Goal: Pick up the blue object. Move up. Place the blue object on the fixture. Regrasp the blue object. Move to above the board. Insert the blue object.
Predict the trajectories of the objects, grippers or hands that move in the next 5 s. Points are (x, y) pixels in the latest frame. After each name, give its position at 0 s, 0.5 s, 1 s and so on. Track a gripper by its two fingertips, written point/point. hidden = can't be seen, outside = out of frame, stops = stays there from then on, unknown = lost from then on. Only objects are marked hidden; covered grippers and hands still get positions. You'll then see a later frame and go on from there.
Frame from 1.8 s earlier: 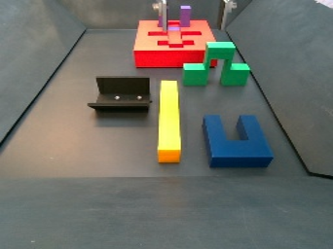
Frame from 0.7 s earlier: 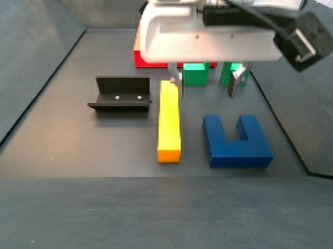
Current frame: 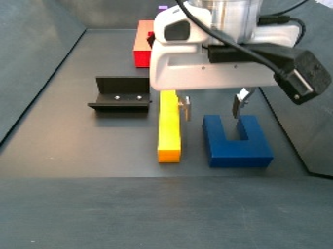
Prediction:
blue U-shaped block: (237, 142) (237, 142) (237, 142) (237, 142) (238, 142) (238, 142) (239, 142) (241, 141) (243, 140) (242, 139) (244, 132)
gripper: (187, 116)/(231, 115) (191, 122)/(234, 120) (193, 125)/(235, 123) (195, 129)/(236, 127) (195, 128)/(236, 127) (194, 127)/(236, 128) (194, 126)/(236, 128) (194, 126)/(235, 127) (207, 125)/(225, 126) stops

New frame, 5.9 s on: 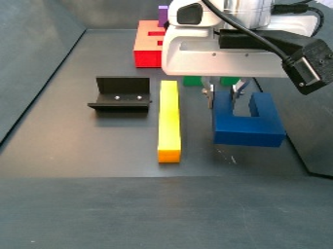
blue U-shaped block: (248, 120) (233, 111) (202, 89) (177, 70) (160, 54) (137, 39) (126, 39) (120, 55) (119, 69) (119, 75) (122, 79)
gripper: (208, 105)/(228, 106) (198, 97)/(218, 99) (169, 73)/(189, 75) (144, 56)/(163, 59) (128, 40)/(148, 42) (107, 21)/(128, 25) (99, 18)/(119, 22) (94, 35)/(113, 38) (92, 49)/(110, 51) (94, 57)/(111, 58) (97, 63)/(114, 64)

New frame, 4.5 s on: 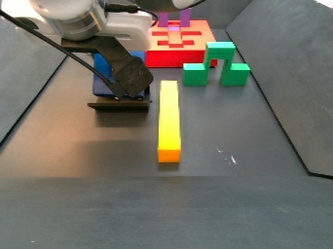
blue U-shaped block: (119, 75) (122, 79) (123, 81) stops
gripper: (94, 57)/(111, 58) (97, 63)/(114, 64) (87, 62)/(125, 65) (79, 58)/(117, 62) (73, 46)/(114, 50) (72, 38)/(114, 45) (72, 34)/(115, 41) (81, 34)/(121, 41) (86, 40)/(125, 43) (83, 41)/(122, 41) (87, 48)/(126, 48)

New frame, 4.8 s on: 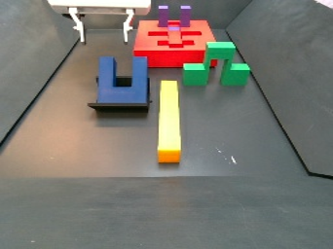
blue U-shaped block: (123, 82) (123, 82) (123, 82) (123, 82) (123, 82) (123, 82) (122, 79) (120, 77) (120, 76) (113, 52) hidden
gripper: (84, 42)/(123, 42) (90, 54)/(128, 53) (90, 57)/(128, 54) (88, 63)/(125, 61) (84, 69)/(122, 67) (85, 74)/(123, 72) (96, 72)/(113, 71) (94, 68)/(112, 67) (95, 68)/(112, 67) (87, 56)/(105, 55) outside

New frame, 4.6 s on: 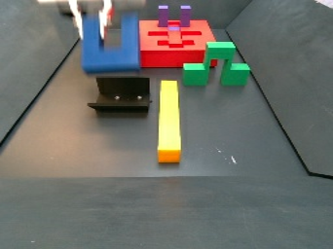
blue U-shaped block: (111, 46) hidden hidden hidden hidden hidden hidden (176, 1) (174, 4) (170, 13) (169, 17)
gripper: (84, 44)/(103, 43) outside outside outside outside outside outside outside outside (145, 3)/(159, 4) (145, 8)/(160, 8)

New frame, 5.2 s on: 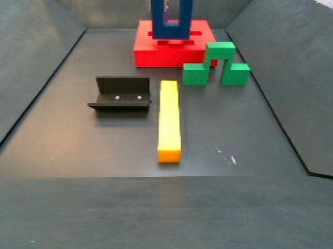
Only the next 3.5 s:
blue U-shaped block: (172, 17) (175, 18) (175, 23) (176, 24) (176, 25) (176, 25) (176, 33) (175, 40)
gripper: (148, 8)/(163, 9) (152, 9)/(166, 10) (153, 14)/(167, 14) (153, 16)/(168, 16) (154, 16)/(168, 16) (154, 16)/(168, 16) (155, 24)/(168, 25) (154, 34)/(167, 34)

